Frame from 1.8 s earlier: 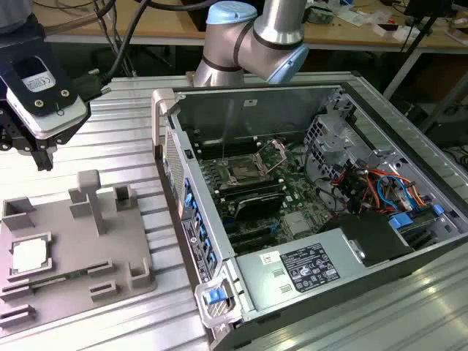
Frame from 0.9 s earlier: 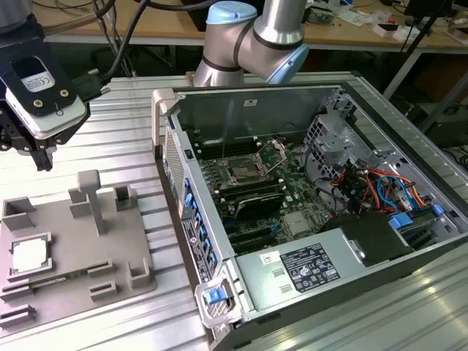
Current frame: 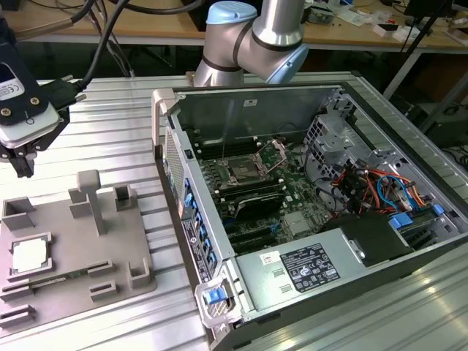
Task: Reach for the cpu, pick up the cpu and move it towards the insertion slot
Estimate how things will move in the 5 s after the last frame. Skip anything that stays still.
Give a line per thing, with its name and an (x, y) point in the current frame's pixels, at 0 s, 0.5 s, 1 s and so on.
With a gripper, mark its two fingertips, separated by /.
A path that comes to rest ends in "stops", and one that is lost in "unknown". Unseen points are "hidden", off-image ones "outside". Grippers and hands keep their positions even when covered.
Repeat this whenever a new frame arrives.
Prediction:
gripper: (30, 174)/(29, 174) (29, 175)/(29, 175) (29, 175)/(29, 175) (29, 175)/(29, 175) (32, 175)/(12, 179) (18, 184)/outside (19, 191)/outside (32, 194)/outside (32, 194)/outside (35, 193)/outside (37, 192)/outside

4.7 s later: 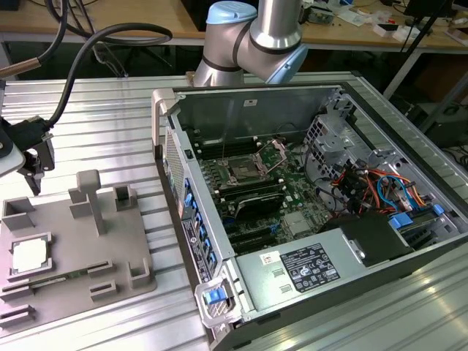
gripper: (35, 193)/outside (37, 192)/outside (39, 190)/outside (40, 190)/outside (42, 195)/outside (45, 201)/outside (46, 206)/outside (46, 206)/outside (46, 206)/outside (46, 206)/outside (47, 213)/outside

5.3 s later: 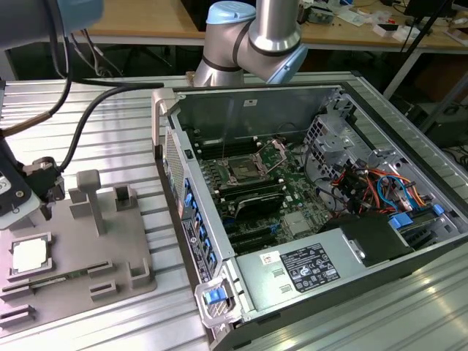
gripper: (48, 216)/outside (50, 221)/outside (53, 225)/outside (54, 227)/outside (54, 227)/outside (54, 227)/outside (54, 230)/outside (56, 234)/outside stops

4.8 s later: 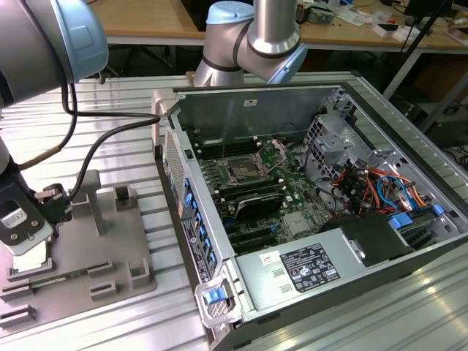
gripper: (57, 235)/outside (58, 238)/outside (60, 242)/(1, 256) (60, 245)/(3, 260) (56, 251)/(11, 263) (52, 254)/(19, 262) (50, 251)/(16, 259) stops

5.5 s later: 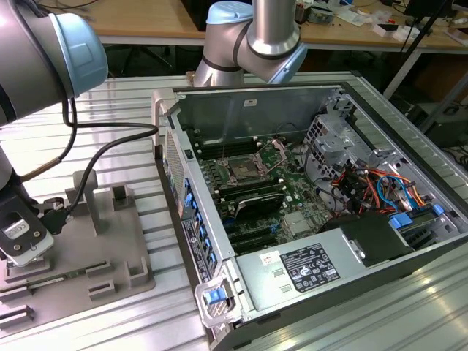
square silver CPU: (26, 250) (26, 250) (26, 249) (26, 248) (25, 247) (24, 246) (23, 244) (23, 243) stops

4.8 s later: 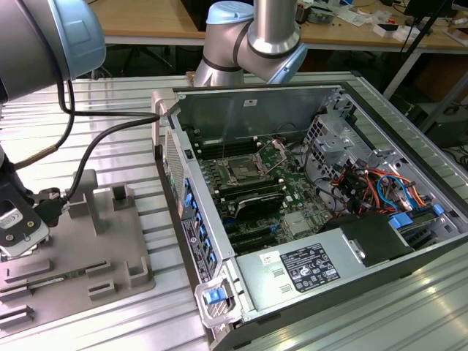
square silver CPU: (22, 241) (21, 240) (19, 237) (18, 234) (17, 233) (17, 231) (16, 230) (16, 230) (16, 230) (16, 228) (15, 226)
gripper: (44, 241)/(8, 250) (43, 240)/(7, 249) (42, 238)/(5, 247) (41, 237)/(4, 245) (40, 235)/(3, 244) (39, 234)/(2, 243) (39, 234)/(2, 243) stops

